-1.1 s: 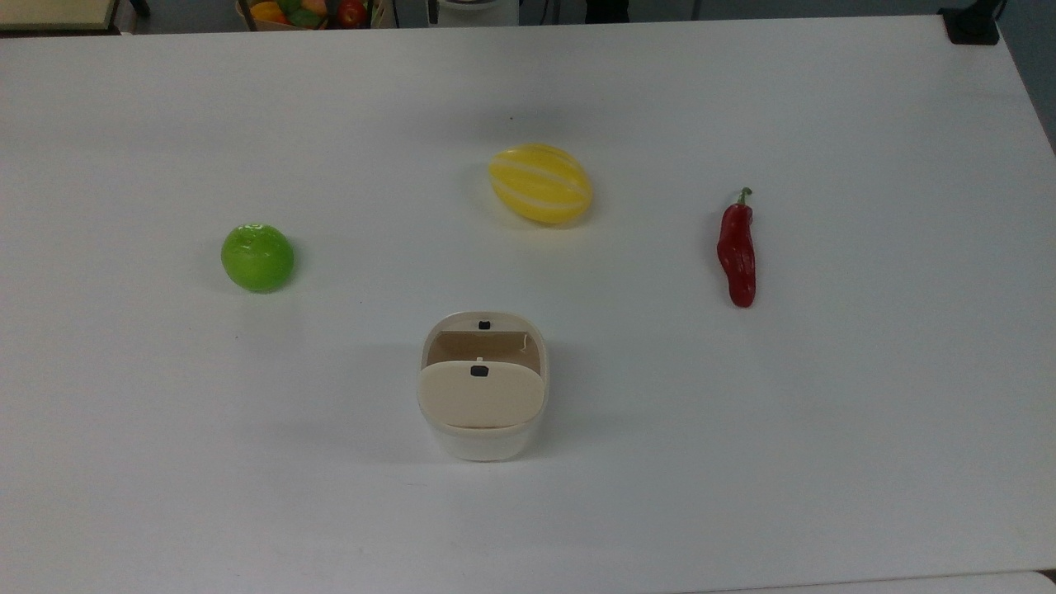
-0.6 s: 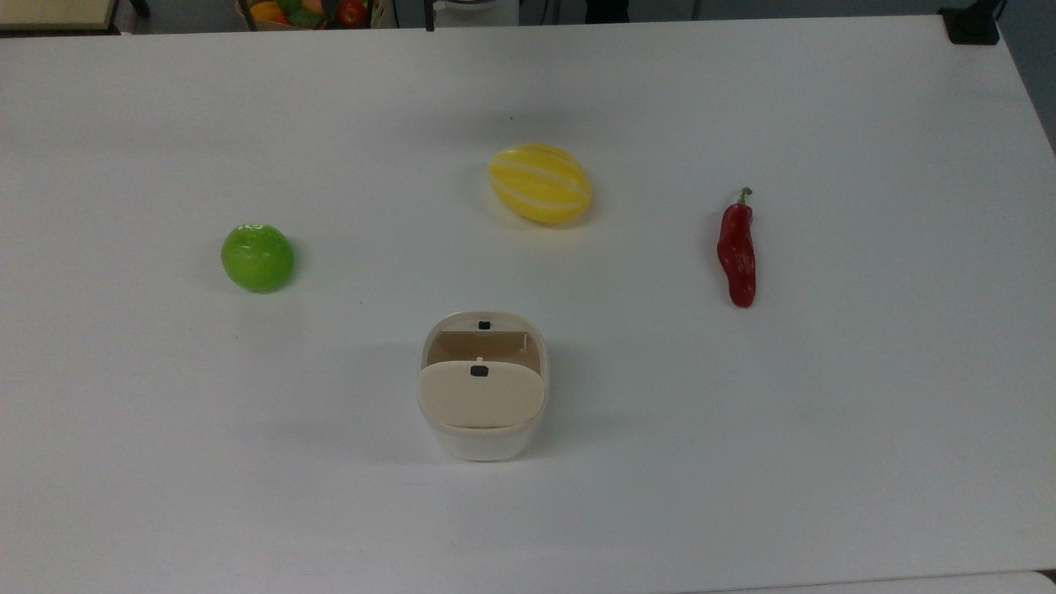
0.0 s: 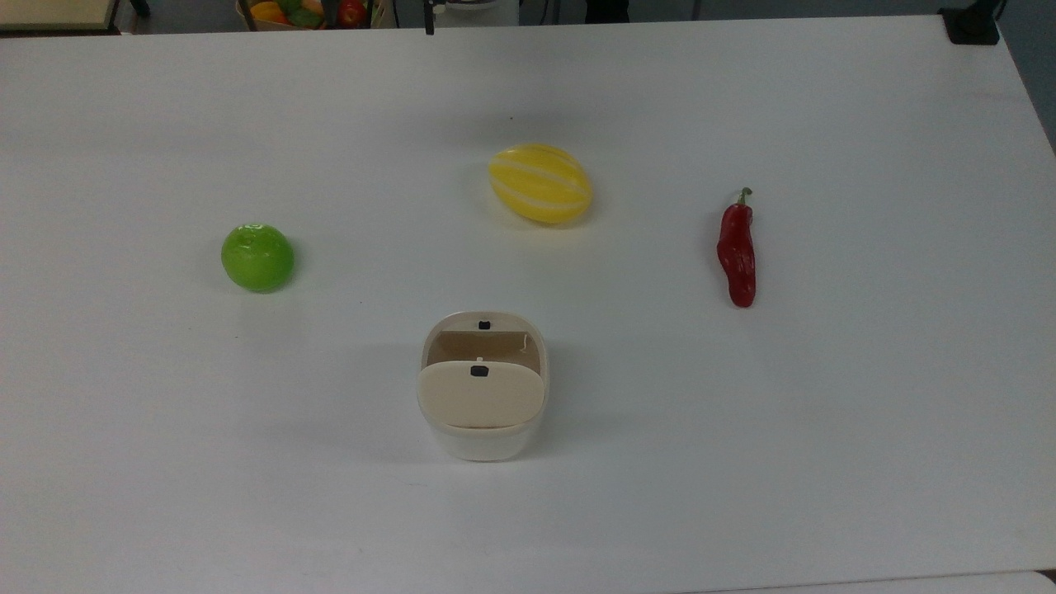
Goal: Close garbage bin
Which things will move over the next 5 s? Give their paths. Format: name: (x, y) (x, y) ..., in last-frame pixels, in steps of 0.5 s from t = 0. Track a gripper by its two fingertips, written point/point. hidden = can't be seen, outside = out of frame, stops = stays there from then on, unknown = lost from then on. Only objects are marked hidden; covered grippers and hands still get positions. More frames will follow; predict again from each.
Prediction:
beige garbage bin lid: (482, 394) (482, 394) (482, 394) (482, 394) (482, 394) (482, 394) (482, 394) (480, 390) (481, 376) stops
gripper: (340, 25)/(428, 35) (376, 46)/(393, 48) (383, 78)/(384, 78) (387, 171)/(388, 171) (388, 290)/(389, 290) (427, 356)/(428, 356) (473, 395)/(474, 395) (488, 393)/(488, 393) (490, 378)/(490, 378) (485, 351)/(485, 351) (483, 340)/(484, 340)

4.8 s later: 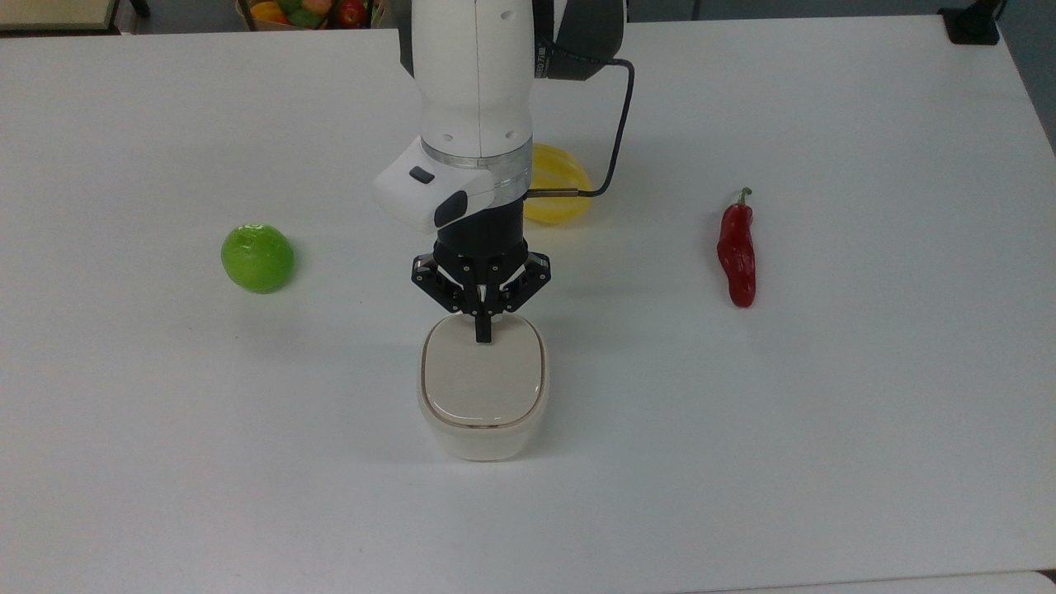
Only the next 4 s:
gripper: (483, 342)/(484, 342) (483, 339)/(484, 339) (483, 340)/(484, 340) (483, 339)/(484, 339) (483, 339)/(484, 339) (483, 339)/(484, 339) (477, 299)/(477, 299) (456, 173)/(457, 173) (424, 54)/(432, 55)

